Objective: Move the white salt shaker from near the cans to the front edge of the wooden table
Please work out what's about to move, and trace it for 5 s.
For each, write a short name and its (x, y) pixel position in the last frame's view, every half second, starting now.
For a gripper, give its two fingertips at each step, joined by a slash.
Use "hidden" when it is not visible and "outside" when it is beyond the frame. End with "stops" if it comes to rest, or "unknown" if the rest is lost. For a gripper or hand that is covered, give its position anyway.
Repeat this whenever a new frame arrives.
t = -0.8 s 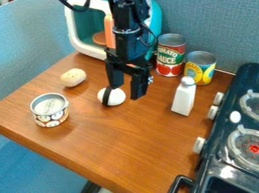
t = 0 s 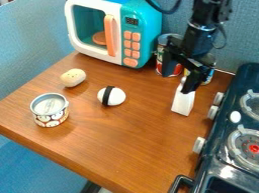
white salt shaker: (184, 97) (184, 97) (186, 97) (187, 98) (186, 97) (178, 90) (163, 119) (151, 153) (151, 160) stops
black robot gripper: (166, 76)/(186, 93) (173, 70)/(195, 87) (178, 76)/(200, 92) (178, 79)/(197, 90) (178, 82)/(193, 90) (166, 76)/(181, 83) (151, 103)/(166, 111) (139, 135)/(156, 145) (138, 145)/(157, 157) (136, 146)/(161, 161) (138, 139)/(173, 150)

